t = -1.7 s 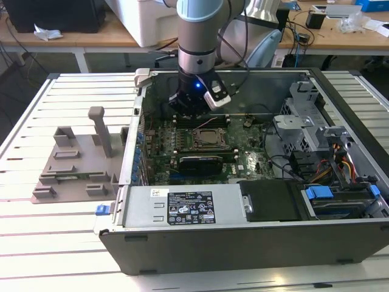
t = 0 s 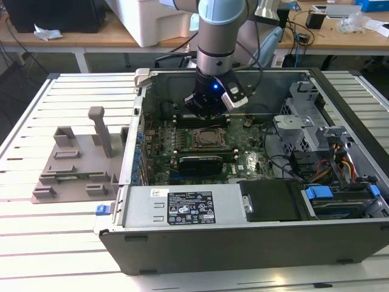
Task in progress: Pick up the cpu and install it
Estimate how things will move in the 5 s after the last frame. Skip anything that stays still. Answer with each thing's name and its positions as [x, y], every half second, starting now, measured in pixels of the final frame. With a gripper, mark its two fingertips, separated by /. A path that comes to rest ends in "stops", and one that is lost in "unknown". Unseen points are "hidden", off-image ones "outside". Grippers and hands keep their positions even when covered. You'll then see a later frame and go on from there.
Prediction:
gripper: [207, 124]/[207, 124] [211, 125]/[210, 125] [213, 125]/[213, 125] [213, 126]/[213, 126] [214, 127]/[213, 127] [214, 127]/[214, 127] [214, 125]/[214, 125] [215, 129]/[215, 129] [216, 133]/[216, 134] [216, 134]/[216, 134] [217, 129]/[217, 129]

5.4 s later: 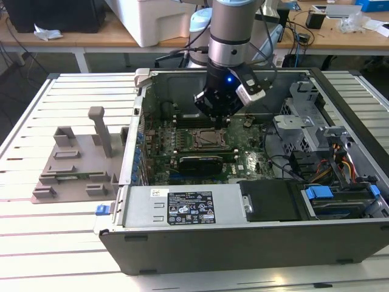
gripper: [217, 127]/[217, 127] [217, 125]/[217, 125] [217, 123]/[217, 123] [218, 121]/[217, 121] [218, 117]/[218, 117] [219, 114]/[218, 114] [219, 114]/[218, 114] [219, 114]/[218, 114] [219, 115]/[219, 115] stops

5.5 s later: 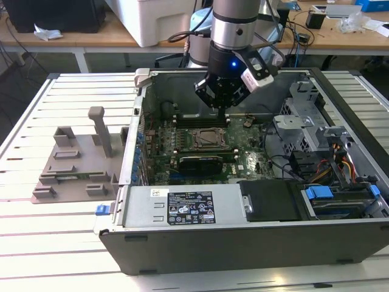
gripper: [219, 119]/[219, 119] [220, 120]/[219, 120] [219, 118]/[219, 118] [219, 116]/[218, 116] [219, 118]/[218, 118] [218, 121]/[218, 121] [218, 123]/[218, 123] [219, 124]/[218, 124] [219, 126]/[218, 126] [218, 129]/[218, 130] [214, 135]/[214, 135]

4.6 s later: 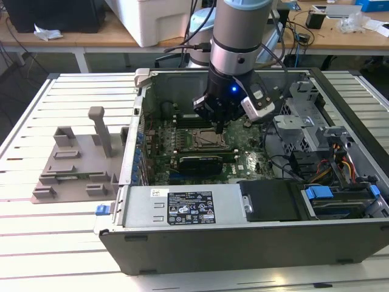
gripper: [218, 131]/[218, 131] [212, 136]/[211, 136] [203, 140]/[203, 140] [198, 144]/[198, 144] [195, 147]/[195, 147] [192, 148]/[192, 148] [191, 147]/[191, 147] [191, 146]/[191, 147] [191, 147]/[190, 147] [191, 143]/[191, 143] [195, 141]/[195, 141]

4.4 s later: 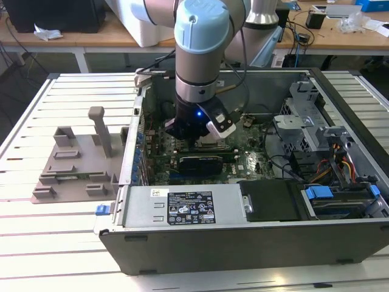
gripper: [191, 144]/[191, 144] [194, 141]/[193, 141] [201, 139]/[201, 139] [206, 138]/[206, 138] [211, 137]/[210, 137] [212, 137]/[212, 137] [212, 136]/[212, 136] [213, 133]/[212, 133] [213, 127]/[213, 127] [214, 122]/[214, 122] [214, 119]/[214, 119]

